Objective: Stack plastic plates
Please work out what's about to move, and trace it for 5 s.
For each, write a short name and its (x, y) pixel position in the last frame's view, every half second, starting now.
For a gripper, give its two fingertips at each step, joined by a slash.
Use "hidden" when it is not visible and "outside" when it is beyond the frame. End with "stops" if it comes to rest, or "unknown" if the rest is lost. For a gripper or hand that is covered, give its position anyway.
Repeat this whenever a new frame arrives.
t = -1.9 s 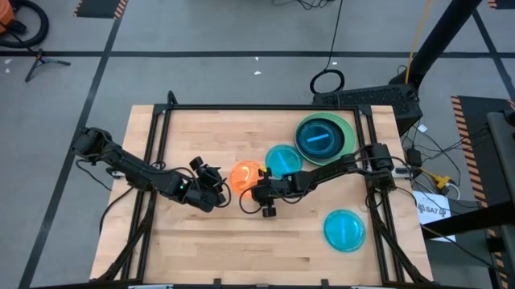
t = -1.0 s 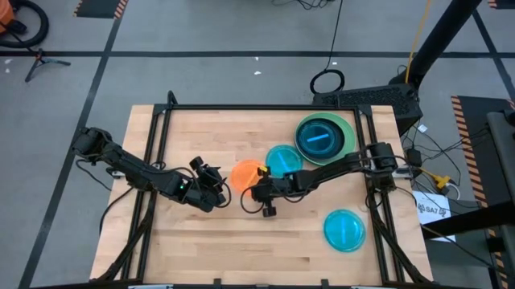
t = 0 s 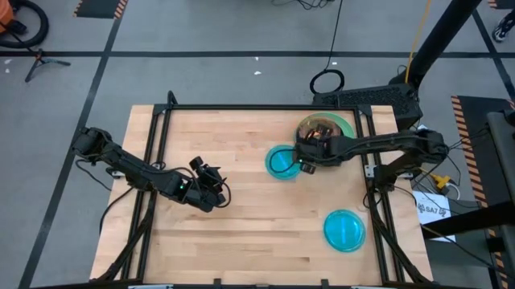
translucent blue plate: (284, 161) (284, 161) (284, 161) (284, 161) (284, 161) (284, 161) (284, 161) (281, 161) (280, 159) (279, 156) (290, 147)
robot's right gripper: (307, 144)/(307, 144) (306, 146)/(308, 143) (283, 150)/(286, 145) (277, 173)/(279, 167) (269, 185)/(270, 180) (274, 184)/(275, 179) (275, 180)/(277, 175) (275, 179)/(275, 178) (267, 182)/(267, 182) (272, 174)/(272, 174) (284, 164)/(284, 164)

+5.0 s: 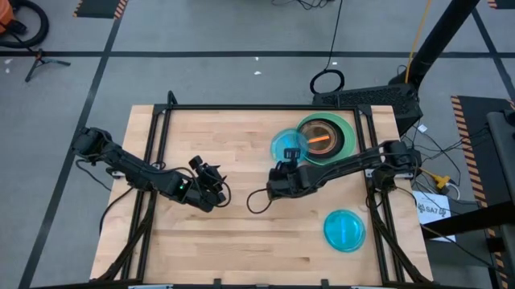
translucent blue plate: (290, 147) (305, 140) (318, 135) stops
robot's right gripper: (284, 164)/(284, 164) (300, 151)/(300, 151) (312, 145)/(312, 145) (309, 148)/(310, 145) (303, 158)/(305, 154) (306, 194)/(307, 189) (329, 211)/(329, 206) (334, 211)/(333, 205) (333, 217)/(333, 208) stops

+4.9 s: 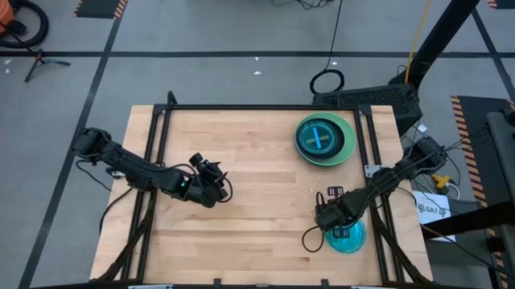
translucent blue plate: (345, 232) (333, 229) (318, 217) (300, 170) (314, 139) (317, 136) stops
robot's right gripper: (333, 217)/(332, 211) (330, 212)/(330, 211) (320, 201)/(320, 201) (314, 147)/(315, 147) (329, 118)/(329, 117) (329, 120)/(334, 117) (297, 142)/(300, 138) (300, 165)/(301, 160) (310, 167)/(310, 162) (315, 165)/(315, 160) (322, 162)/(322, 157)

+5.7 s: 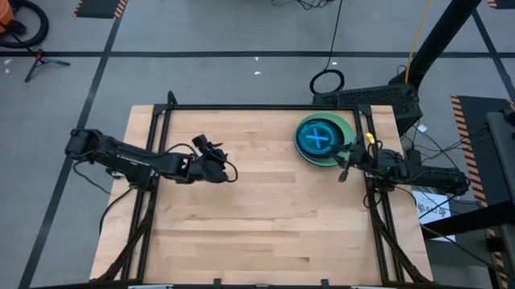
robot's left gripper: (223, 144)/(228, 154) (224, 150)/(228, 160) (223, 153)/(224, 163) (217, 151)/(218, 161) (215, 152)/(215, 162) (215, 152)/(215, 162) (210, 140)/(213, 149) (210, 145)/(213, 154) (214, 150)/(215, 160) stops
robot's right gripper: (328, 150)/(330, 146) (328, 149)/(331, 144) (330, 146)/(333, 142) (340, 134)/(344, 131) (331, 139)/(335, 136) (329, 142)/(332, 138) (322, 151)/(325, 146) (321, 152)/(324, 147) (325, 145)/(328, 141) stops

